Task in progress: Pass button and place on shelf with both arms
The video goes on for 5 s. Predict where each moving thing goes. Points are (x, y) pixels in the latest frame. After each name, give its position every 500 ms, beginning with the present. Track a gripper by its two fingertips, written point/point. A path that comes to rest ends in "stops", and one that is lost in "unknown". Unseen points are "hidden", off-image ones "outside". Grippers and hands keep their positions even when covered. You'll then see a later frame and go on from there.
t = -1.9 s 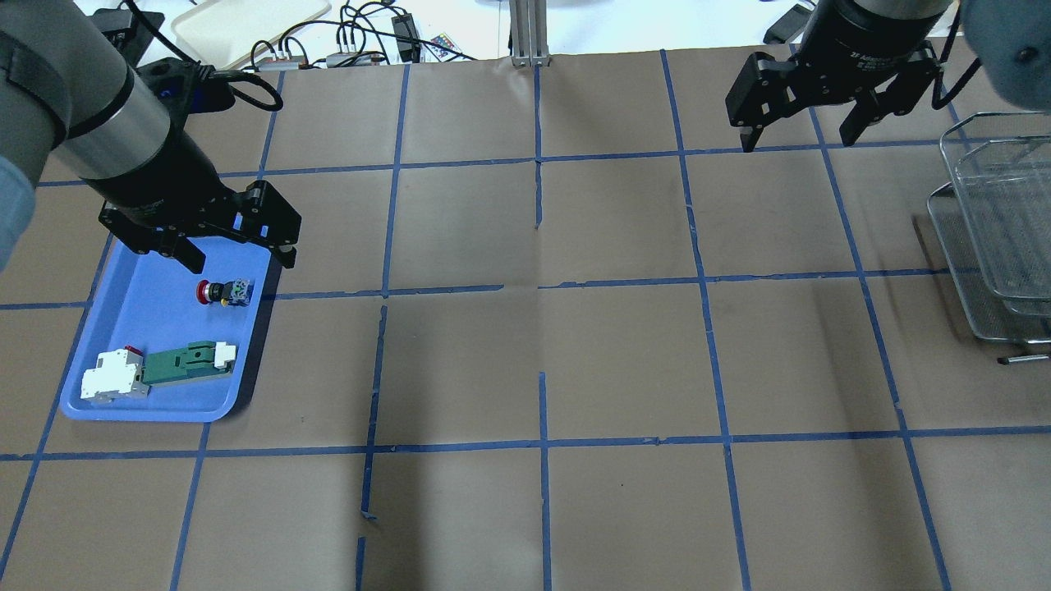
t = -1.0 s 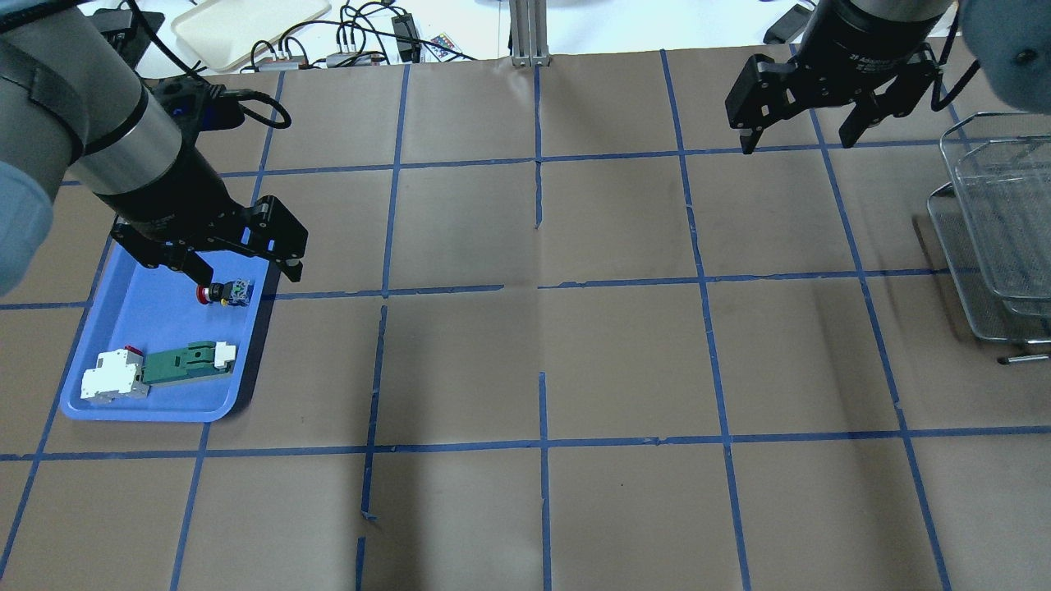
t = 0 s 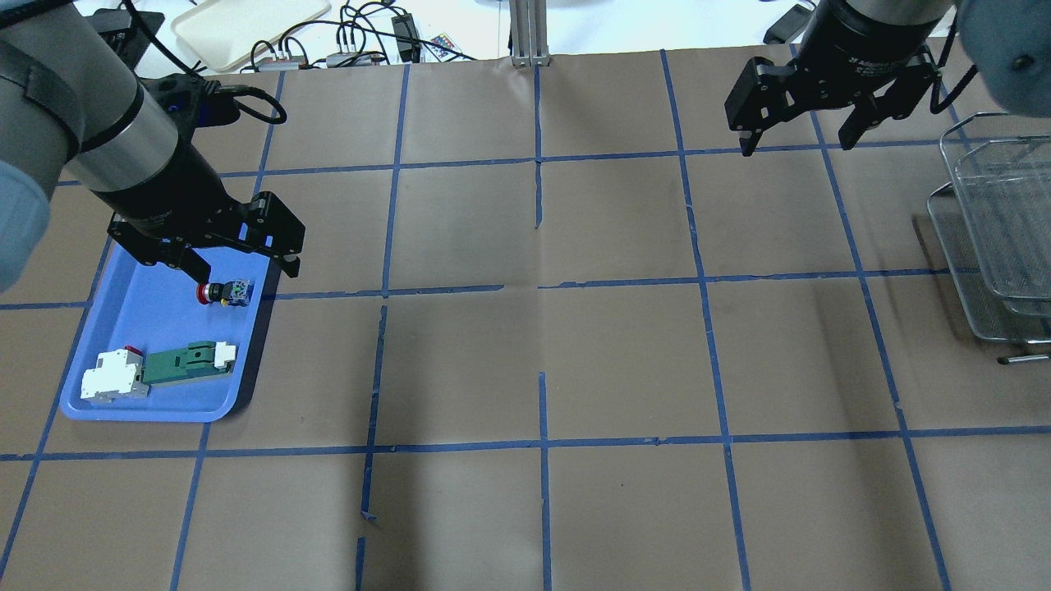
robot's left gripper: (211, 277)/(293, 269) (126, 271)/(206, 236) (38, 293)/(100, 236) (65, 302)/(99, 239) (116, 290)/(134, 232) (149, 298)/(162, 244) (168, 307)/(178, 255) (180, 314)/(191, 264) (193, 322)/(203, 272) stops

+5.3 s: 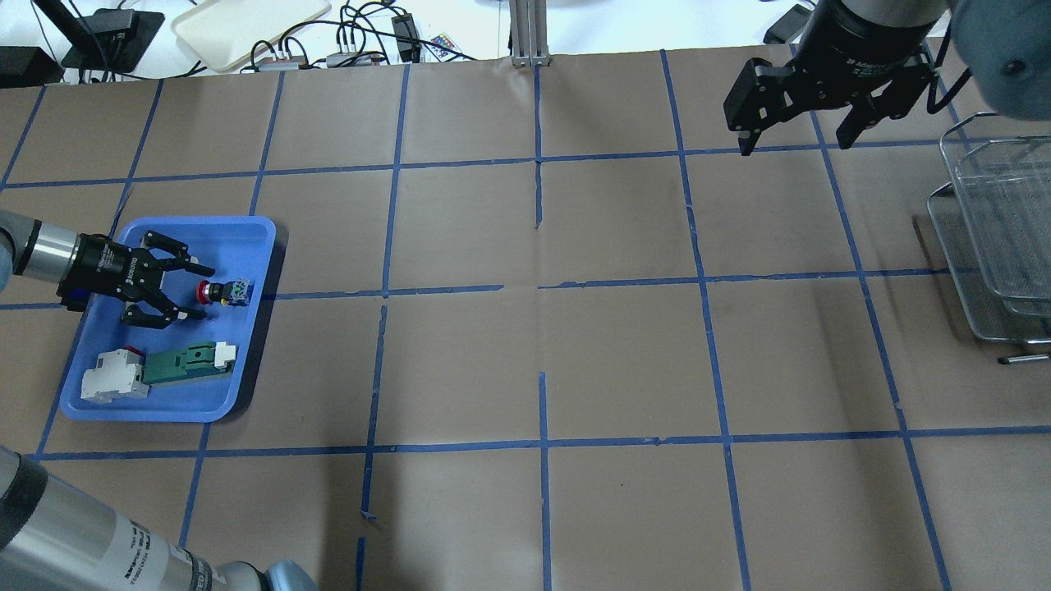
red-capped push button: (225, 292) (223, 292) (235, 266) (293, 225) (386, 206) (520, 215) (578, 228) (622, 237) (635, 243) stops
robot's left gripper: (204, 313)/(212, 274) (208, 306)/(213, 284) (207, 287)/(212, 263) (271, 239)/(276, 214) (405, 224)/(410, 197) (513, 234)/(517, 206) (558, 246)/(561, 218) (601, 255)/(603, 225) (618, 266)/(619, 236) stops
robot's right gripper: (748, 149)/(838, 143) (748, 150)/(838, 143) (746, 151)/(836, 145) (745, 180)/(828, 160) (740, 191)/(811, 158) (721, 218)/(775, 175) (744, 271)/(762, 204) (701, 279)/(698, 206) (675, 274)/(670, 202) (672, 297)/(669, 227) (654, 294)/(658, 225)

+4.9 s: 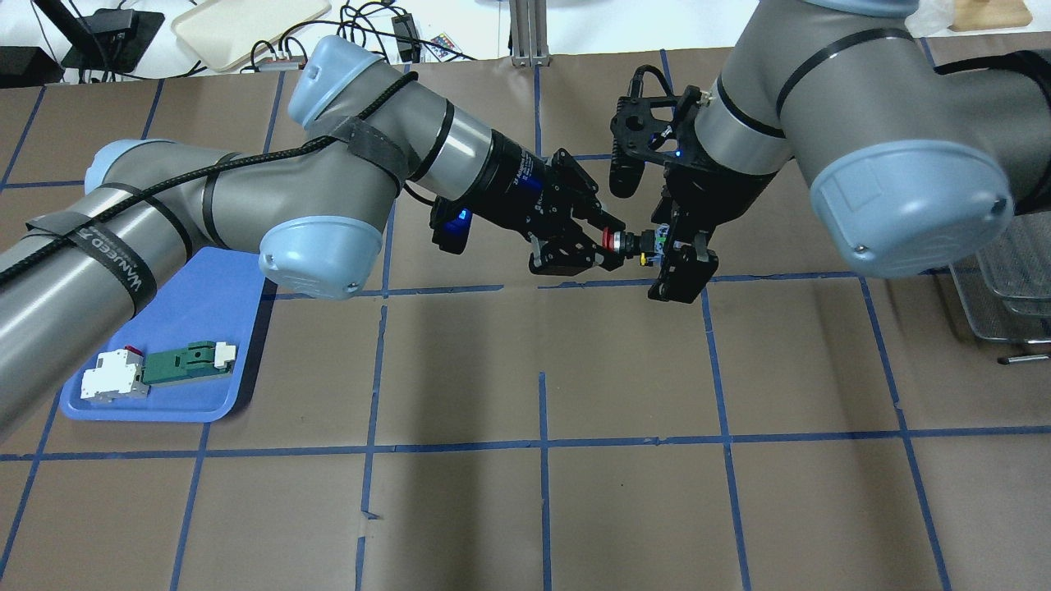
red-capped push button: (640, 245) (640, 244) (640, 244) (640, 243) (638, 242) (646, 243) (763, 233) (906, 220) (1041, 205) stops
robot's left gripper: (619, 264)/(620, 234) (619, 263)/(620, 233) (620, 262)/(621, 231) (620, 261)/(621, 230) (620, 258)/(621, 225) (608, 257)/(608, 192) (497, 218)/(500, 154) (338, 233)/(369, 172) (208, 223)/(279, 185) (179, 219)/(262, 195) (195, 240)/(278, 228)
robot's right gripper: (659, 296)/(662, 227) (655, 292)/(658, 222) (659, 291)/(661, 223) (659, 275)/(660, 240) (656, 269)/(656, 238) (662, 270)/(662, 238) (759, 245)/(758, 214) (960, 226)/(954, 197) outside outside outside

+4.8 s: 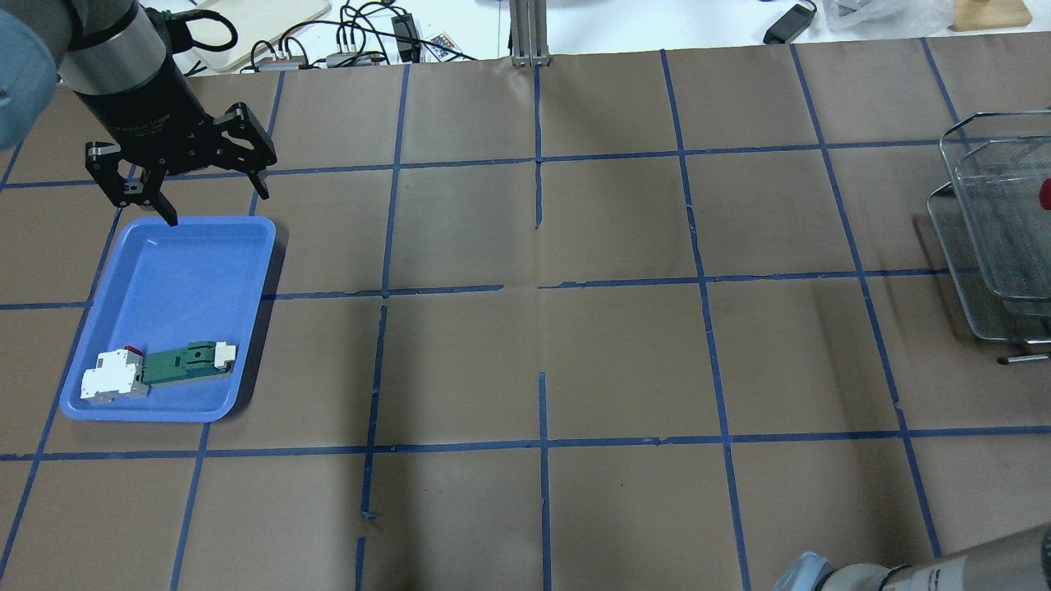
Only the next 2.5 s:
robot's left gripper: (186, 230)/(270, 209) (208, 248)/(289, 241) (222, 253)/(302, 244) (212, 265)/(293, 258) stops
robot's right gripper: outside outside outside/(1044, 147) (905, 178)/(922, 116) (788, 167)/(840, 115) (759, 155)/(839, 132)

